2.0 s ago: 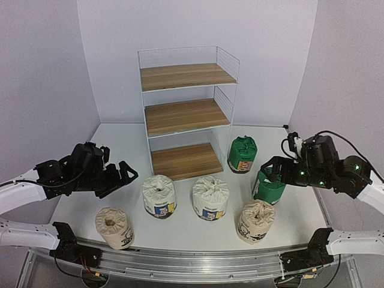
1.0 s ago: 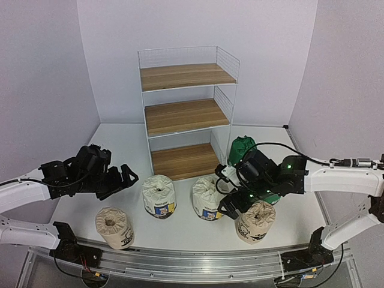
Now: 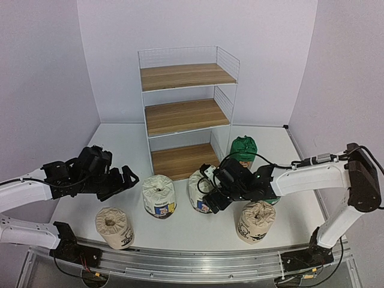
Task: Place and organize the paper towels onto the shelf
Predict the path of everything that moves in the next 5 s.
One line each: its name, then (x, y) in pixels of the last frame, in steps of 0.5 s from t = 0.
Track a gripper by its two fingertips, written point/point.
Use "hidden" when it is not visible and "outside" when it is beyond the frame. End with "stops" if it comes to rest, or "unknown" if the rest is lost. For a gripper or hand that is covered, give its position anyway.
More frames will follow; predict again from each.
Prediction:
white wrapped paper roll: (206, 191) (207, 186) (208, 180) (207, 166) (202, 162) (202, 158) (204, 157) stops
robot's left gripper: (117, 190)/(137, 179) (117, 191)/(138, 181) (118, 190)/(138, 180) (118, 190)/(138, 180) (120, 190)/(141, 180) (122, 189)/(142, 179) (122, 188)/(143, 179) (122, 186)/(142, 176) (122, 186)/(142, 177) (124, 188)/(145, 178) (130, 196)/(150, 186)
robot's right gripper: (205, 201)/(222, 187) (207, 197)/(218, 188) (209, 187)/(218, 180) (209, 166)/(218, 161) (204, 166)/(211, 161) (204, 161)/(214, 155) (203, 161)/(219, 152) (205, 173)/(223, 164) (191, 179)/(206, 170) (197, 172)/(215, 163) (203, 171)/(220, 162)

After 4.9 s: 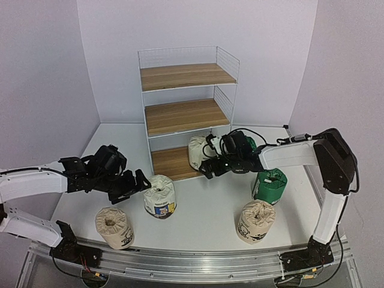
white wrapped paper roll: (160, 196) (161, 197) (165, 197) (173, 191) (179, 175) (179, 172) (180, 178) (181, 181) (179, 179) (181, 174) (179, 167)
robot's left gripper: (129, 195)/(150, 185) (137, 198)/(154, 188) (151, 200)/(159, 194) (160, 194)/(166, 190) (166, 179)/(173, 175) (167, 175)/(174, 171) (169, 181)/(176, 177) (169, 185)/(176, 180) (166, 185)/(174, 179) (163, 184)/(182, 167) (139, 186)/(160, 168)
robot's right gripper: (201, 169)/(218, 161) (211, 177)/(229, 169) (215, 177)/(233, 169) (216, 174)/(235, 167) (218, 173)/(237, 166) (217, 178)/(234, 170) (198, 201)/(209, 180) (183, 194)/(194, 174) (181, 187)/(190, 173) (185, 178)/(190, 173) (183, 168)/(188, 165)

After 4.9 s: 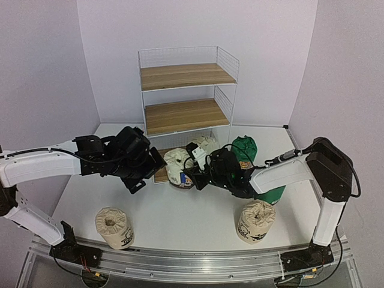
white wrapped paper roll: (180, 169) (175, 163) (172, 159) (173, 157) (170, 157) stops
robot's left gripper: (145, 183)/(166, 165) (126, 195)/(147, 178) (121, 198)/(142, 180) (121, 198)/(142, 180) (121, 198)/(141, 180) (120, 201)/(140, 183) stops
robot's right gripper: (185, 171)/(190, 167) (175, 158)/(181, 155) (176, 158)/(181, 155) (176, 156)/(180, 154) (170, 161)/(179, 157) (167, 167)/(181, 160) (168, 157)/(185, 149) (167, 146)/(184, 140) (164, 147)/(181, 141) (161, 147)/(178, 140) (157, 154)/(171, 146)

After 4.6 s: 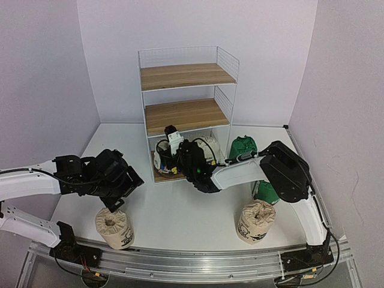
robot's left gripper: (123, 201)/(142, 182) (122, 202)/(141, 183) (122, 202)/(141, 183) (122, 203)/(141, 184) (122, 204)/(140, 185) (123, 204)/(141, 186) (125, 202)/(145, 185) (135, 192)/(156, 178) (149, 190)/(171, 180) (153, 194)/(175, 185) (157, 193)/(179, 185)
robot's right gripper: (160, 148)/(177, 141) (156, 156)/(169, 148) (157, 159)/(162, 153) (156, 161)/(162, 154) (154, 163)/(164, 152) (160, 163)/(174, 151) (175, 169)/(194, 157) (223, 175)/(246, 169) (264, 203)/(286, 204) (266, 213)/(286, 218) (260, 215)/(275, 220)

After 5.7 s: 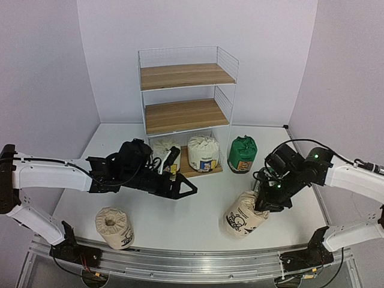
beige wrapped paper roll: (246, 214) (236, 216) (230, 216) (231, 215) (234, 205) (237, 194) (237, 186) (236, 182) (234, 181) (230, 182) (230, 180)
robot's left gripper: (180, 189)/(196, 190) (205, 213)/(202, 230) (215, 217)/(210, 232) (217, 220)/(214, 227) (222, 216)/(219, 223) (224, 204)/(225, 211) (225, 197)/(228, 202) (225, 193)/(228, 198) (224, 193)/(227, 197) (220, 195)/(223, 199) (219, 193)/(224, 199)
robot's right gripper: (254, 210)/(259, 211) (240, 211)/(242, 211) (236, 208)/(239, 209) (235, 205)/(241, 205) (249, 174)/(261, 173) (262, 182)/(269, 176) (251, 188)/(259, 179) (239, 180)/(250, 174) (236, 179)/(245, 176) (231, 180)/(240, 177) (231, 177)/(238, 175)

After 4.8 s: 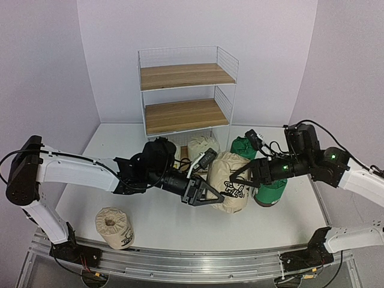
beige wrapped paper roll: (229, 182) (231, 175) (236, 168) (227, 138) (219, 121) (214, 112) (212, 109) (210, 107) (209, 105) stops
robot's left gripper: (219, 194)/(223, 199) (220, 186)/(229, 197) (207, 168)/(223, 177) (166, 158)/(187, 161) (141, 161)/(163, 159) (138, 163)/(160, 162) (136, 164)/(159, 162) (133, 164)/(155, 162) (130, 167)/(152, 165) (129, 168)/(151, 165) (128, 170)/(150, 167)
robot's right gripper: (231, 179)/(238, 177) (233, 173)/(240, 171) (238, 167)/(245, 164) (228, 136)/(240, 132) (216, 116)/(231, 111) (209, 114)/(225, 108) (206, 111)/(223, 105) (204, 106)/(221, 100) (202, 104)/(219, 99) (202, 103)/(219, 98) (200, 104)/(224, 98)

